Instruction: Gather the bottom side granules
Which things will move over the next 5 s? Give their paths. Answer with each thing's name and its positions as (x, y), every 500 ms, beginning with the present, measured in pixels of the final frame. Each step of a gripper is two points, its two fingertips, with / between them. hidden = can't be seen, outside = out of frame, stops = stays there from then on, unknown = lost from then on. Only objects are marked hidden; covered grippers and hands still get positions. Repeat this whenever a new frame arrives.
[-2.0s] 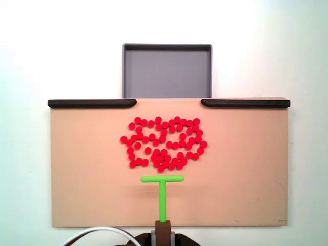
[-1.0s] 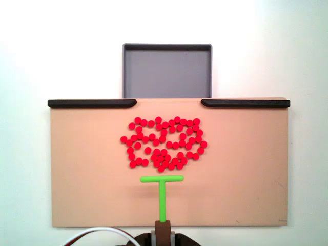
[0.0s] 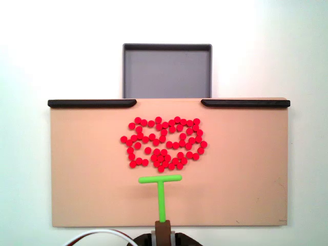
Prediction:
green T-shaped pusher with brown handle: (161, 209) (167, 210) (173, 210) (169, 222) (171, 216) (165, 224) (162, 219) (165, 214) (166, 210) stops
black robot gripper: (153, 233)/(173, 233) (159, 234)/(179, 234) (164, 236)/(186, 236) (158, 243)/(178, 244) (159, 236)/(178, 238) (155, 244)/(174, 245) (154, 239)/(173, 239) (157, 233)/(175, 232) (158, 228)/(177, 228) stops

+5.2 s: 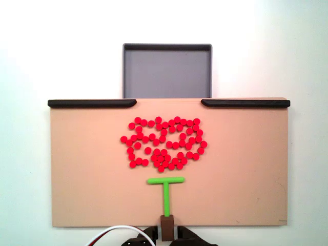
green T-shaped pusher with brown handle: (167, 208) (167, 206) (167, 204) (166, 200) (166, 195) (166, 190) (166, 185) (166, 183) (164, 191) (162, 201) (160, 211)
black robot gripper: (157, 226)/(178, 226) (158, 224)/(177, 224) (158, 223)/(177, 223) (158, 219)/(177, 219) (158, 213)/(176, 214) (157, 208)/(176, 209) (157, 203)/(175, 203) (157, 200)/(175, 201) (155, 209)/(174, 210) (152, 221)/(171, 222) (149, 233)/(169, 235)

